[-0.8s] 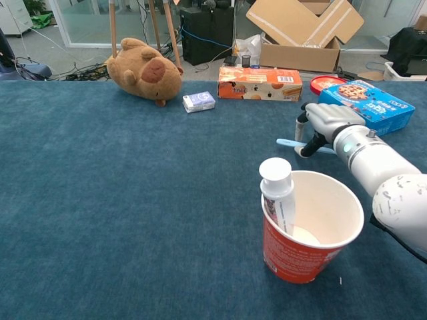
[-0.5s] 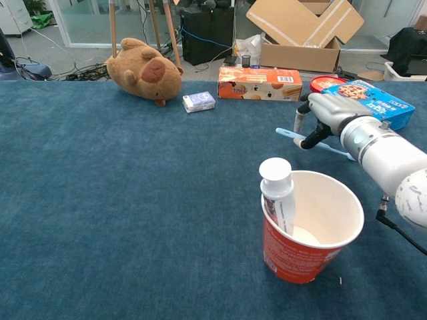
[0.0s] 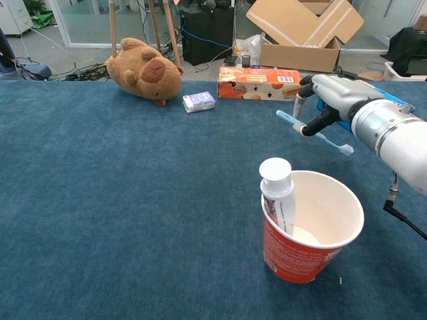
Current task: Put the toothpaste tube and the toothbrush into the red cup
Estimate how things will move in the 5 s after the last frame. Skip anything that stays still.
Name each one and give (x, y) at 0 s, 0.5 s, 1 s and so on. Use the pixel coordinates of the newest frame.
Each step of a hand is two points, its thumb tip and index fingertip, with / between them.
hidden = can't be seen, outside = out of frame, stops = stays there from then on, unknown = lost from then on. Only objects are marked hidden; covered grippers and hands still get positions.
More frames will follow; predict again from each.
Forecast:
light blue toothbrush: (314, 132) (308, 114) (315, 85) (324, 71) (331, 92) (322, 114) (311, 130) (316, 147) (320, 169) (320, 187) (300, 196)
five-fingered robot hand: (295, 126)/(295, 118) (291, 107)/(291, 99) (301, 72)/(300, 65) (315, 52)/(310, 45) (328, 68)/(315, 63) (321, 90)/(307, 85) (309, 107)/(296, 102) (314, 125)/(301, 119) (321, 147)/(307, 140) (323, 164)/(311, 157) (321, 173)/(302, 161)

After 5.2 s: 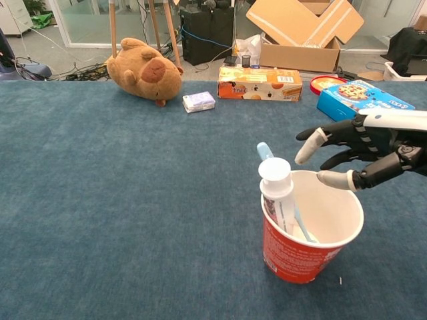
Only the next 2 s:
five-fingered robot hand: (320, 176)/(298, 161) (323, 171)/(295, 147) (352, 145)/(319, 111) (426, 117)/(412, 79) outside

